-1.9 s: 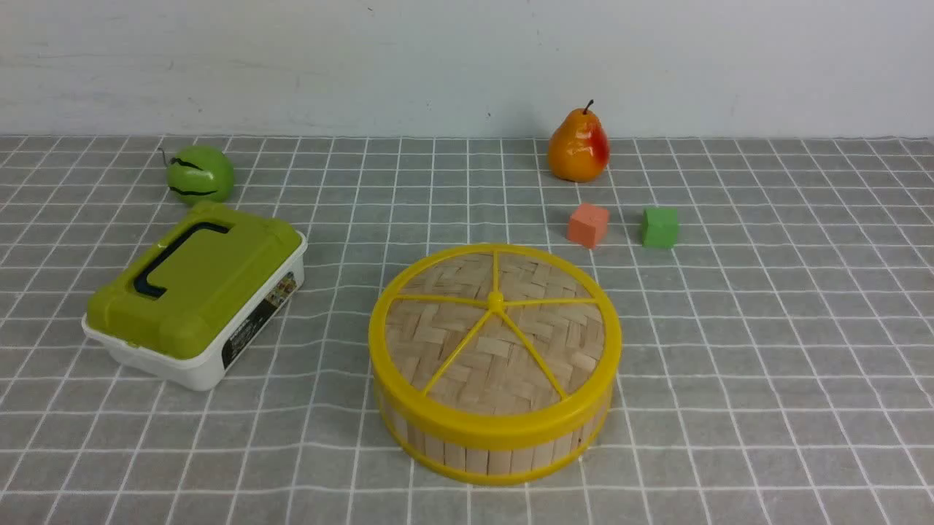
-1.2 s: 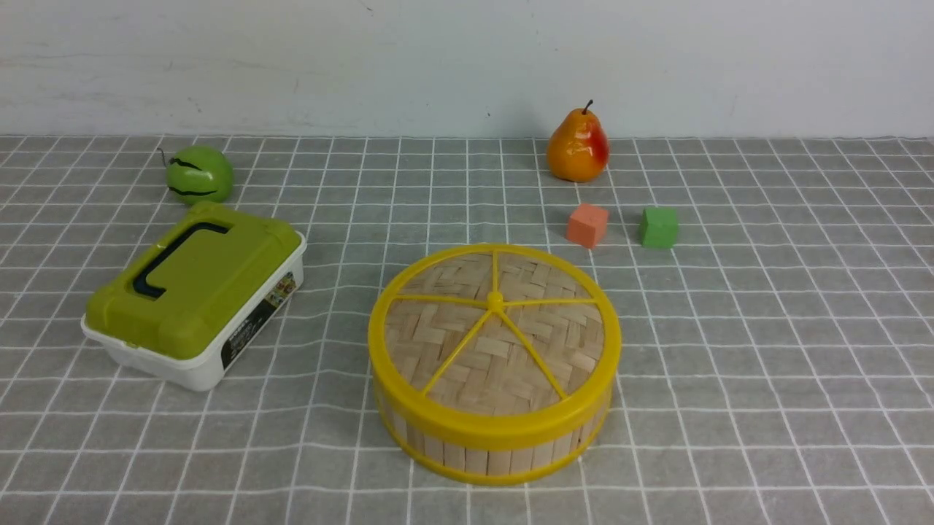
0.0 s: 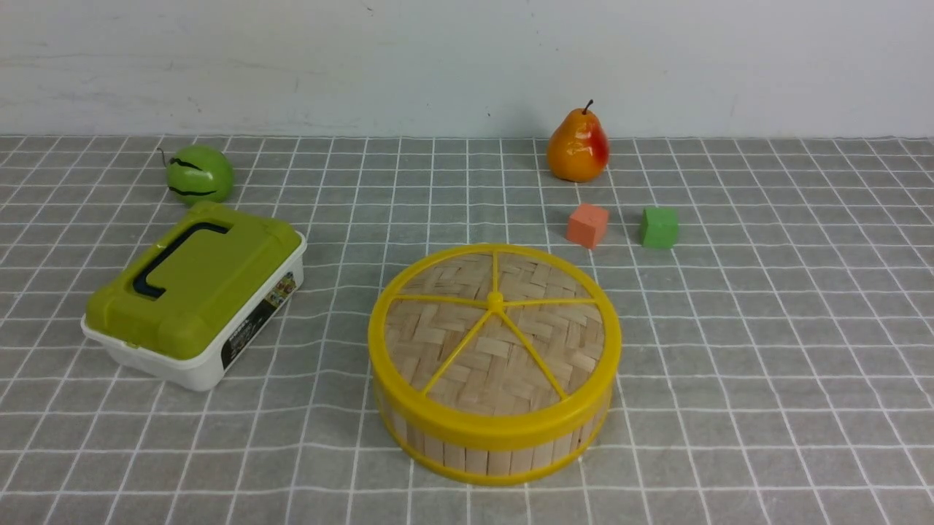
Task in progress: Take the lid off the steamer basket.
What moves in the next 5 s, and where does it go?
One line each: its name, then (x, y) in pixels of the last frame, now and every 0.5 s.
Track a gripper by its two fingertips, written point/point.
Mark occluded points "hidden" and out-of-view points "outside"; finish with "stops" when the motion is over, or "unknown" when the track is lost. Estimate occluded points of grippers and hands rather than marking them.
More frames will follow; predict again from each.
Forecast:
yellow-rimmed woven bamboo steamer lid: (495, 341) (495, 341) (495, 341) (495, 341) (495, 341) (495, 341) (495, 341) (495, 341) (494, 340) (491, 331) (581, 235)
robot's right gripper: outside outside outside outside (669, 206)/(670, 204) (482, 253)/(507, 237) (448, 309)/(487, 287) (457, 302)/(473, 293) (453, 313)/(486, 296) (468, 304)/(476, 299) (480, 154)/(490, 149)

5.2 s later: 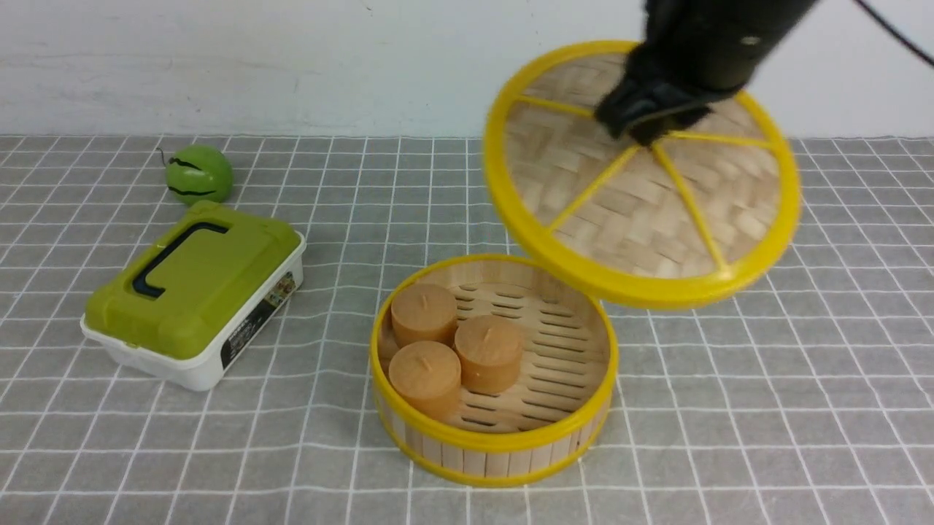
yellow-rimmed woven bamboo steamer lid: (642, 174) (797, 353) (764, 380) (759, 388) stops
robot's right gripper: (601, 123)/(612, 118) (773, 305)/(784, 303) (734, 346)/(758, 345) (757, 264)/(792, 260) outside outside outside outside outside stops

